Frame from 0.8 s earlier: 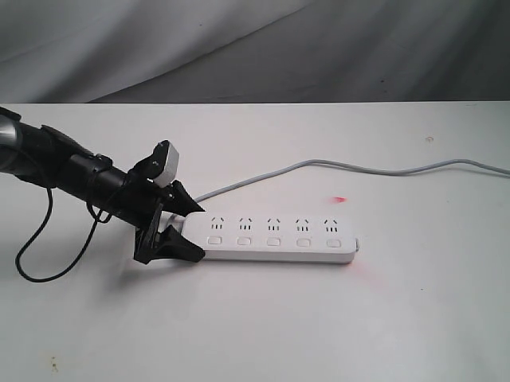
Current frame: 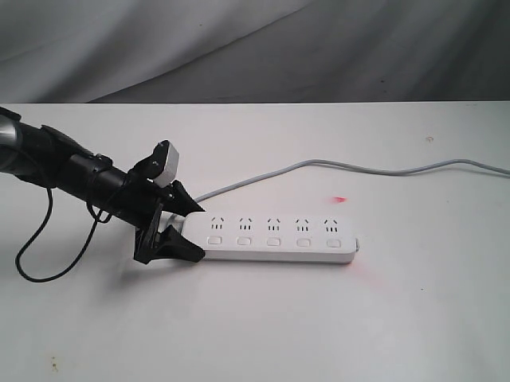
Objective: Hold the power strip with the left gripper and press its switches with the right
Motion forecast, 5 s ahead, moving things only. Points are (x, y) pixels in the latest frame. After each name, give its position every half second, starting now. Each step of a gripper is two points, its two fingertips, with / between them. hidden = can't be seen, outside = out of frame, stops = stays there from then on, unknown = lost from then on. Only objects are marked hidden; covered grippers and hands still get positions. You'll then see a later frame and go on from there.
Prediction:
black robot gripper: (205, 254)/(205, 211) (205, 254)/(205, 211) (203, 258)/(206, 209) (200, 250)/(204, 196) (196, 228)/(199, 170) (187, 169)/(187, 99) outside outside outside outside outside

